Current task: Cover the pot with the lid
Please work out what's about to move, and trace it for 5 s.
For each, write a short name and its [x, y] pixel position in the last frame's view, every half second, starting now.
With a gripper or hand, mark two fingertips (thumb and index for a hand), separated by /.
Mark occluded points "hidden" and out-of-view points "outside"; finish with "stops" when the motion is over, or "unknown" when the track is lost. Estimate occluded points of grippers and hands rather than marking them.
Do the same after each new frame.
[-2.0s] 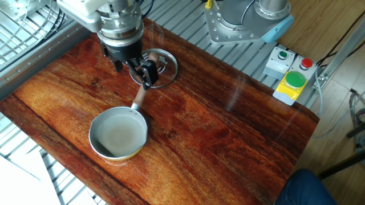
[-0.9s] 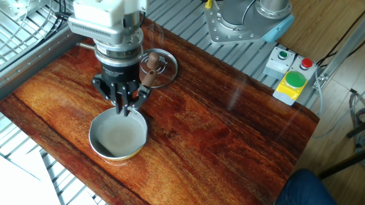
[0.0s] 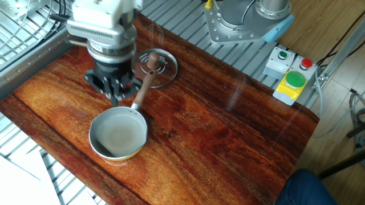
gripper: [117, 104]/[117, 104] [104, 73]/[104, 72] [115, 59]/[115, 59] [136, 65]/[125, 59] [141, 71]/[132, 64] [142, 69]/[135, 63] [141, 73]/[131, 65] [141, 71]/[131, 63] [144, 69]/[135, 60] [149, 68]/[139, 59] [152, 67]/[145, 59]

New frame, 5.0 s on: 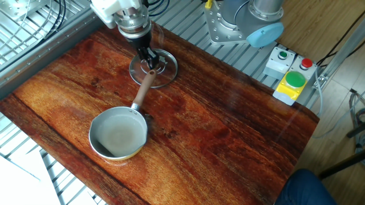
glass lid with wooden knob: [153, 68] [154, 67] [155, 66] [156, 65] [156, 65] [157, 65] [157, 64] [157, 64] [156, 63] [156, 63] [148, 60]
yellow pot with wooden handle: [121, 128] [121, 128] [121, 128] [121, 128] [116, 122] [110, 115] [103, 107] stops
human hand on the left: outside outside outside [181, 165]/[161, 161] [167, 157]/[147, 152] [151, 146]/[130, 140] [134, 135]/[113, 129] [205, 162]/[194, 160] [231, 199]/[228, 194] stops
gripper: [152, 67]/[144, 59] [153, 65]/[146, 58] [150, 62]/[149, 62] [154, 67]/[143, 57] [158, 61]/[149, 53] [161, 59]/[153, 51] [161, 59]/[153, 52] [159, 59]/[153, 54] [155, 56]/[155, 56] [155, 57]/[155, 56] [152, 53]/[152, 53]

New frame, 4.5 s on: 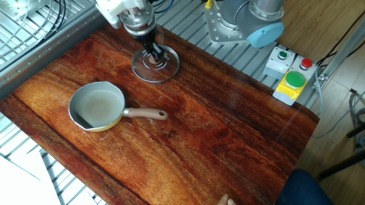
glass lid with wooden knob: [156, 63] [148, 60] [141, 58] [135, 55] [130, 60] [130, 63] [128, 63] [120, 65] [114, 74] [108, 83] [104, 90]
human hand on the left: [230, 199]/[226, 195] [231, 201]/[227, 197] [232, 203]/[228, 199] [233, 204]/[229, 201] [234, 204]/[228, 203] [236, 202]/[228, 204] [236, 202]/[228, 204] [236, 202]/[228, 204] [235, 202]/[228, 204] [235, 202]/[228, 204] [232, 196]/[225, 197]
gripper: [155, 56]/[154, 56] [151, 52]/[151, 52] [142, 46]/[141, 46] [133, 48]/[133, 48] [128, 53]/[128, 53] [130, 55]/[130, 54] [131, 55]/[130, 55] [120, 57]/[119, 57] [104, 66]/[103, 66] [102, 80]/[101, 80] [103, 82]/[103, 82]

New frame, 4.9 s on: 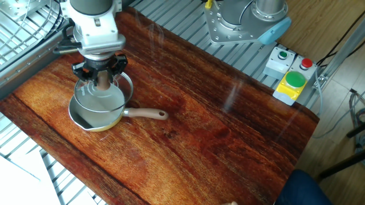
glass lid with wooden knob: [103, 91] [108, 87] [112, 83] [117, 79] [118, 78] [126, 73] [137, 67] [143, 68] [145, 69] stops
yellow pot with wooden handle: [103, 107] [115, 102] [126, 97] [138, 92] [141, 83] [146, 78] [150, 78] stops
human hand on the left: [235, 202]/[228, 204] [220, 172]/[214, 171] [205, 141]/[201, 137] [190, 111]/[188, 104] [189, 104]/[188, 97] [191, 101]/[191, 95] [204, 120]/[204, 114] [231, 166]/[227, 160] outside outside outside
gripper: [104, 81]/[103, 81] [100, 83]/[99, 83] [112, 76]/[112, 76] [115, 71]/[115, 72] [114, 72]/[114, 73] [122, 64]/[122, 64] [136, 58]/[135, 58] [141, 59]/[141, 59] [143, 62]/[142, 62] stops

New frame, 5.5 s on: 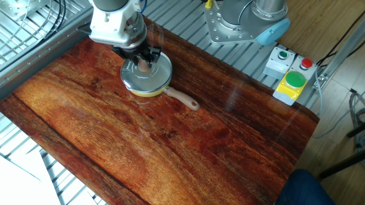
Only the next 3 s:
glass lid with wooden knob: [146, 71] [144, 72] [142, 72] [139, 72] stops
yellow pot with wooden handle: [152, 78] [149, 78] [147, 78] [145, 78] stops
gripper: [144, 64]/[144, 64] [143, 64]/[143, 64] [143, 65]/[135, 63] [144, 67]/[125, 65] [140, 65]/[125, 64] [135, 65]/[135, 65] [136, 70]/[136, 70]

